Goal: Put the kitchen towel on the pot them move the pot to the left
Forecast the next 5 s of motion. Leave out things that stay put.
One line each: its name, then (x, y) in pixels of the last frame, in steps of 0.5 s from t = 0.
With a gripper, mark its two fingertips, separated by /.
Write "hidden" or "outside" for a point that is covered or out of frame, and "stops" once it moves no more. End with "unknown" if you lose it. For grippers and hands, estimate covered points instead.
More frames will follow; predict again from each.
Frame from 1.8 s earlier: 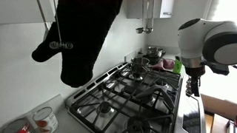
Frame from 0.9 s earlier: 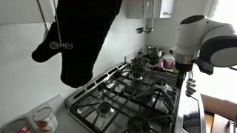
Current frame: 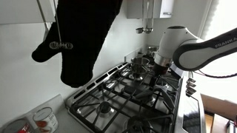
grey kitchen towel: (156, 94) (156, 94) (156, 94) (156, 91) (155, 87) (154, 83) (156, 73) (155, 65) (152, 62) (149, 62) (146, 63)
gripper: (156, 82)/(151, 89) (154, 83)/(150, 91) (156, 85)/(152, 93) (157, 87)/(155, 95) (154, 86)/(153, 90) (154, 78)/(154, 79) (154, 62)/(154, 62) (154, 60)/(154, 60) (150, 48)/(150, 48) (147, 48)/(147, 48) (146, 55)/(145, 55)

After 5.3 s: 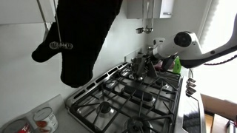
grey kitchen towel: (147, 66) (146, 70) (144, 72) (141, 72) stops
gripper: (146, 60)/(145, 61) (146, 66)/(145, 66) (147, 64)/(144, 69) (149, 62)/(143, 69) (149, 63)/(141, 68) (145, 64)/(138, 68) (146, 63)/(138, 65) (148, 63)/(139, 64) (146, 66)/(137, 67) (143, 67)/(135, 69) (143, 69)/(137, 70)

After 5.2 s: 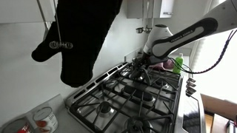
grey kitchen towel: (141, 74) (141, 73) (143, 73) (145, 74) (146, 76) (144, 78) (143, 80) (142, 83) (139, 87) (136, 91) (132, 96)
steel pot: (140, 65) (140, 65) (136, 65) (133, 66) (133, 67) (132, 68) (131, 69) (130, 70) (128, 72) (122, 76) (117, 80)
gripper: (145, 69)/(137, 71) (145, 70)/(138, 71) (143, 70)/(140, 71) (141, 71)/(140, 72) (140, 74)/(140, 74) (139, 76)/(139, 76) (138, 79)/(138, 79) (138, 79)/(138, 79) (134, 83)/(134, 83) (130, 88)/(130, 88) (126, 94)/(126, 94)

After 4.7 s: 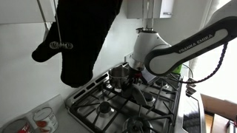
grey kitchen towel: (134, 93) (131, 98) (129, 102) (128, 104) (129, 107) (130, 109) (131, 111) (132, 112) stops
steel pot: (120, 78) (114, 82) (112, 84) (111, 86) (111, 88) (110, 90) (110, 90) stops
gripper: (128, 91)/(128, 91) (124, 96)/(124, 96) (124, 101)/(124, 101) (123, 105)/(123, 105) (124, 108)/(124, 108) (126, 111)/(126, 111) (128, 113)/(128, 113) (129, 112)/(129, 112) (128, 113)/(128, 113) (129, 114)/(129, 114) (132, 111)/(130, 115)

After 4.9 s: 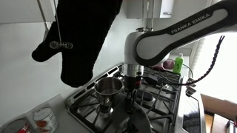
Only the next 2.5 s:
gripper: (131, 112)/(130, 115) (137, 104)/(133, 112) (148, 93)/(144, 102) (152, 77)/(148, 86) (147, 61)/(140, 69) (142, 53)/(132, 61)

